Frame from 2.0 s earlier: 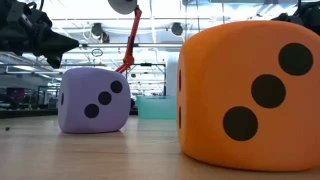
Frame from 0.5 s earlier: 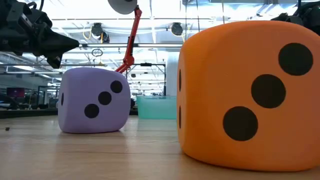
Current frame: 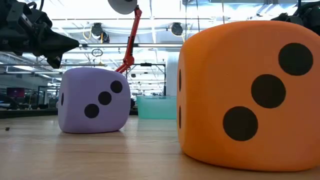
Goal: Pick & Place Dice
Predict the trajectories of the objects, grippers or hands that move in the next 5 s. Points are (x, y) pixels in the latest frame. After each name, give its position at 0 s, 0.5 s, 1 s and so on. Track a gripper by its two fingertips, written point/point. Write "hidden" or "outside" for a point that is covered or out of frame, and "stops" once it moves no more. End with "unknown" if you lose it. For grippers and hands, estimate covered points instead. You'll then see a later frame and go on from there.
robot's left gripper: (79, 45)/(78, 43) (79, 44)/(78, 43) (79, 44)/(78, 43) (79, 45)/(78, 43) (79, 45)/(78, 43) (78, 45)/(78, 43) (79, 44)/(78, 43) (79, 38)/(79, 36) (82, 43)/(82, 42) (82, 42)/(82, 41) (84, 45)/(84, 44)
robot's right gripper: (238, 56)/(238, 56) (238, 56)/(238, 56) (238, 56)/(238, 56) (238, 56)/(238, 56) (238, 56)/(238, 56) (238, 56)/(238, 56) (238, 56)/(238, 56) (238, 54)/(238, 54) (236, 42)/(236, 43) (232, 49)/(232, 49) (234, 28)/(234, 28)

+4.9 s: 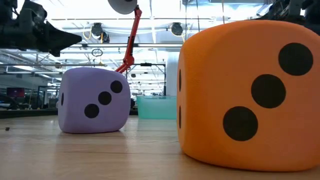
robot's left gripper: (82, 39)/(82, 39) (89, 53)/(89, 52) (91, 54)/(91, 53) (91, 54)/(91, 53) (91, 55)/(91, 54) (91, 60)/(91, 59) stops
robot's right gripper: (234, 29)/(233, 30) (233, 27)/(233, 27) (239, 20)/(239, 20) (238, 17)/(238, 17) (210, 13)/(210, 14) outside outside/(222, 3) (280, 24)/(257, 40) (297, 43)/(251, 53) outside/(256, 52) outside/(282, 45)

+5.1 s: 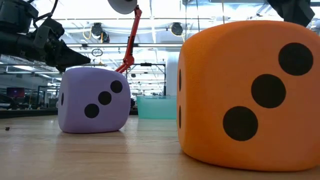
robot's right gripper: outside/(284, 48) outside/(287, 51) outside/(277, 75) outside/(267, 87) outside/(276, 100) outside/(305, 108) outside/(294, 87) (287, 30)/(246, 48) (303, 79)/(254, 89) (310, 44)/(247, 63) (310, 59)/(249, 70)

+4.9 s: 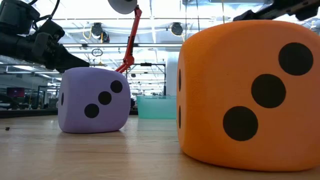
robot's right gripper: (317, 57)/(252, 68) (317, 66)/(254, 78) outside/(255, 96) outside/(272, 124) outside/(289, 124) (307, 131)/(271, 115) (271, 127)/(258, 115) (264, 139)/(251, 130) (223, 84)/(218, 85) (194, 67)/(198, 64) (190, 89)/(192, 88)

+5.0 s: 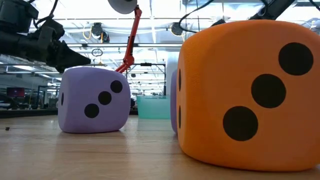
robot's left gripper: (91, 62)/(91, 61) (114, 41)/(114, 41) (163, 45)/(163, 45) (192, 56)/(192, 56) (190, 78)/(190, 78) (189, 80)/(189, 80) (190, 84)/(190, 84) (187, 94)/(187, 94) (174, 45)/(174, 45) (123, 29)/(123, 29) (98, 47)/(98, 47)
robot's right gripper: (190, 89)/(192, 88) (185, 81)/(186, 81) (186, 80)/(186, 82) (187, 82)/(187, 83) (189, 84)/(187, 85) (186, 79)/(183, 80) (186, 78)/(183, 79) (183, 73)/(181, 74) (187, 56)/(187, 62) (204, 40)/(201, 48) (216, 51)/(216, 51)

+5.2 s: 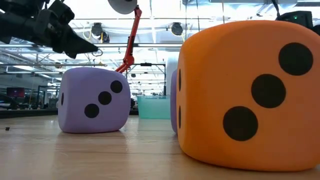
purple foam die: (204, 101) (204, 101) (204, 101) (204, 101) (204, 101) (204, 101) (202, 101) (199, 101) (170, 100) (157, 102) (155, 102)
robot's left gripper: (98, 48)/(98, 48) (96, 48)/(96, 47) (95, 20)/(95, 20) (88, 15)/(88, 15) (92, 23)/(91, 22) (91, 26)/(91, 26) (91, 26)/(91, 26) (92, 26)/(91, 25) (92, 26)/(91, 25) (92, 26)/(91, 25) (94, 30)/(93, 29)
robot's right gripper: (222, 60)/(222, 61) (222, 59)/(222, 60) (222, 60)/(222, 60) (222, 60)/(222, 60) (220, 42)/(220, 42) (211, 38)/(211, 38) (207, 54)/(207, 54) (199, 78)/(199, 78) (180, 94)/(180, 94) (174, 35)/(174, 35) (147, 58)/(147, 58)

